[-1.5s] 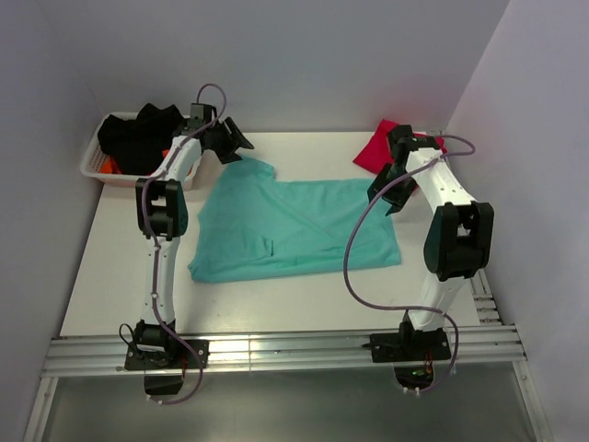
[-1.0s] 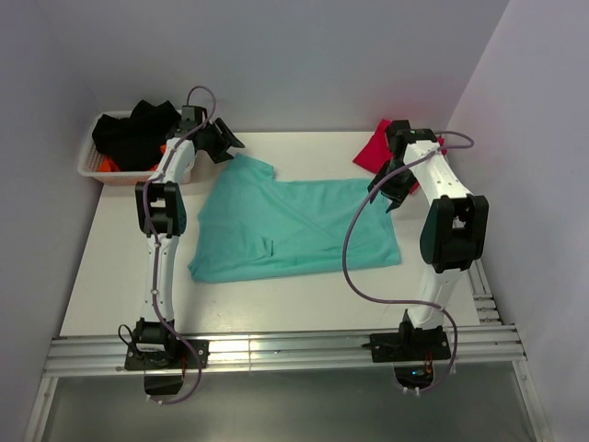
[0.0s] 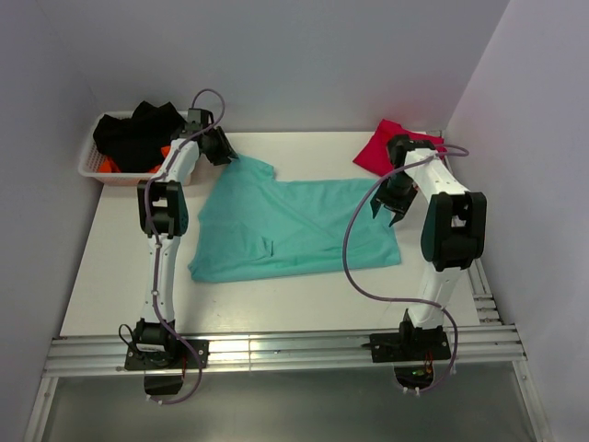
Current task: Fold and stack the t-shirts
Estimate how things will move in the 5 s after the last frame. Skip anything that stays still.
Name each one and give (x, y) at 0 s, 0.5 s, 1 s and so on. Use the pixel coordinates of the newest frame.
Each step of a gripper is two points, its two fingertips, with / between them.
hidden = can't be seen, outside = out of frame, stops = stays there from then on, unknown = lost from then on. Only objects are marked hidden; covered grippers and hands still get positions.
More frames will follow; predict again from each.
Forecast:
robot's left gripper: (229, 162)/(236, 158) (233, 161)/(233, 161) (233, 162)/(233, 162) (233, 164)/(233, 164) (232, 167)/(232, 167) (232, 169)/(232, 169) (232, 170)/(232, 170) (232, 169)/(232, 169) (230, 169)/(230, 169) (220, 167)/(220, 167) (210, 180)/(210, 180)
robot's right gripper: (376, 218)/(391, 225) (380, 193)/(393, 200) (372, 184)/(383, 192) (377, 187)/(377, 187) (376, 183)/(387, 191) (378, 177)/(385, 183) (383, 183)/(383, 183) (383, 182)/(383, 182) (383, 171)/(383, 171) (385, 171)/(385, 171) (385, 183)/(385, 183)

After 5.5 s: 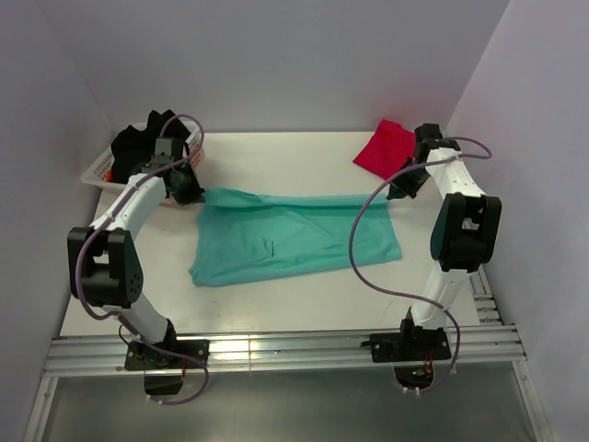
white laundry basket with clothes: (144, 158) (152, 168) (152, 168) (152, 168) (151, 168) (149, 162) (148, 155) stops
robot's left gripper: (202, 199)/(202, 199) (199, 223)/(199, 223) (185, 236)/(213, 222) (196, 237)/(219, 223) (211, 232)/(225, 225) (222, 227)/(222, 227) (238, 190)/(238, 190) (290, 174)/(291, 173) (310, 155)/(325, 143) (243, 136)/(266, 123) (223, 213)/(248, 199)
robot's right gripper: (389, 198)/(389, 198) (396, 219)/(396, 219) (396, 212)/(415, 229) (371, 187)/(389, 200) (373, 207)/(381, 211) (380, 217)/(380, 217) (381, 249)/(381, 249) (330, 284)/(330, 284) (295, 275)/(312, 272) (288, 208)/(288, 208) (288, 205)/(288, 205)

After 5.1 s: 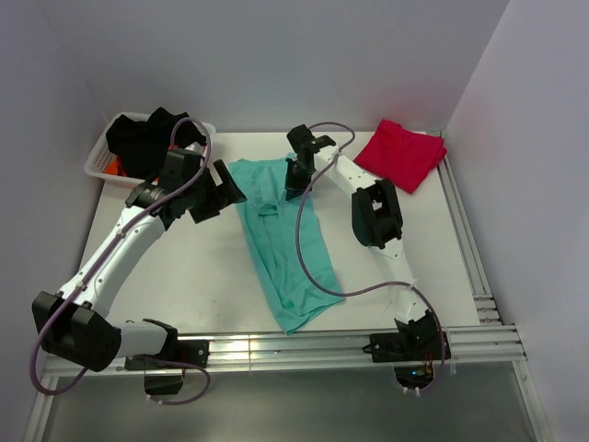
teal t-shirt: (286, 238) (293, 239) (301, 239) (304, 239) (304, 239) (304, 239) (304, 239) (304, 239) (302, 238) (298, 226) (297, 213)
robot's left gripper: (219, 212)/(245, 198) (220, 218)/(245, 205) (222, 219)/(247, 206) (232, 229)/(260, 218) (256, 306)/(285, 306) (248, 330)/(277, 329) (253, 319)/(279, 315) (270, 315)/(286, 312) (281, 322)/(281, 322) (277, 285)/(277, 285) (264, 241)/(264, 241)
robot's right gripper: (288, 199)/(288, 199) (299, 197)/(299, 197) (315, 196)/(316, 196) (333, 184)/(350, 191) (348, 289)/(364, 300) (332, 303)/(350, 313) (331, 309)/(347, 318) (332, 311)/(339, 315) (340, 314)/(340, 314) (332, 280)/(332, 280) (324, 243)/(324, 243)

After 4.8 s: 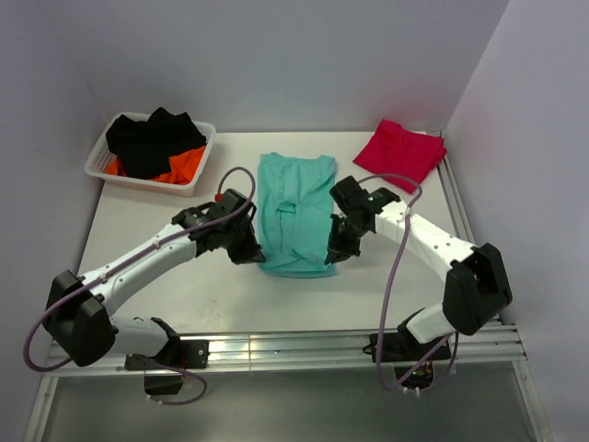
teal t-shirt: (296, 215) (297, 209) (298, 211) (298, 212) (298, 212) (298, 212) (298, 210) (298, 212) (292, 228) (289, 242) (290, 242)
robot's left gripper: (264, 260)/(264, 260) (269, 223)/(271, 222) (249, 193)/(271, 180) (251, 249)/(270, 240) (264, 265)/(281, 257) (266, 269)/(279, 262) (267, 264)/(276, 259) (271, 259)/(271, 259) (262, 267)/(262, 267) (258, 278)/(258, 278) (261, 283)/(261, 283)
robot's right gripper: (328, 263)/(328, 263) (322, 225)/(326, 227) (321, 198)/(348, 207) (335, 233)/(364, 244) (328, 255)/(354, 266) (320, 253)/(342, 264) (317, 261)/(322, 264) (321, 263)/(321, 263) (330, 269)/(330, 269) (335, 282)/(335, 282) (336, 283)/(336, 283)

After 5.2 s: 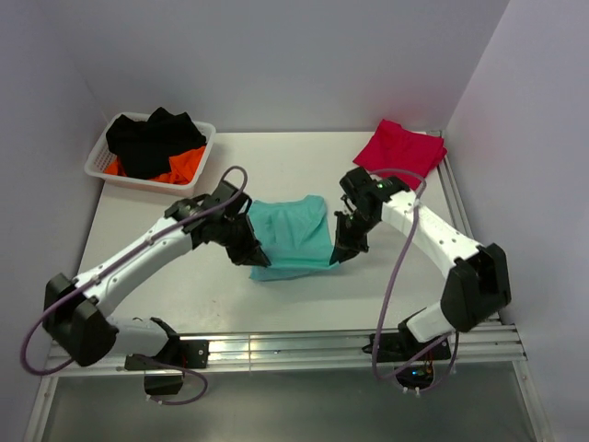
teal t-shirt: (291, 239) (289, 218) (290, 218) (291, 217) (291, 217) (296, 210) (337, 169) (382, 158) (400, 164) stops
robot's left gripper: (268, 262)/(268, 262) (247, 199)/(269, 180) (234, 185)/(253, 164) (228, 196)/(248, 175) (215, 202)/(238, 181) (208, 213)/(232, 192) (206, 227)/(230, 205) (203, 249)/(227, 227) (202, 250)/(226, 229) (193, 230)/(219, 210) (181, 219)/(210, 203)
robot's right gripper: (333, 264)/(333, 264) (293, 177)/(318, 187) (318, 179)/(342, 194) (320, 205)/(343, 218) (311, 209)/(332, 220) (318, 218)/(318, 218) (344, 156)/(344, 156) (408, 153)/(408, 153) (406, 164)/(425, 181) (401, 147)/(428, 167) (394, 223)/(422, 238)

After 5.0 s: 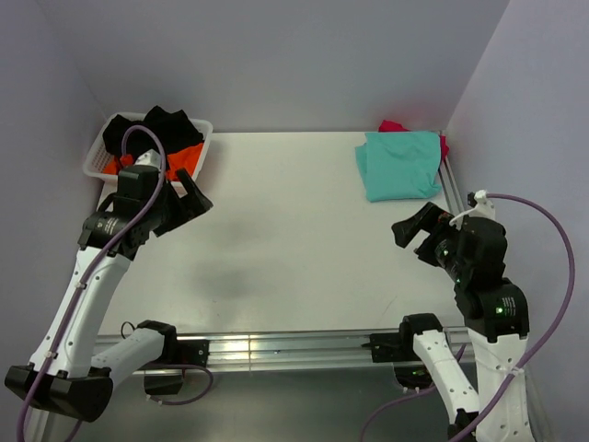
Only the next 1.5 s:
robot's left gripper: (181, 219)/(210, 203) (165, 218)/(196, 201) (158, 219)/(189, 201) (155, 219)/(186, 201)
robot's right gripper: (395, 223)/(423, 238) (423, 219)/(456, 237) stops

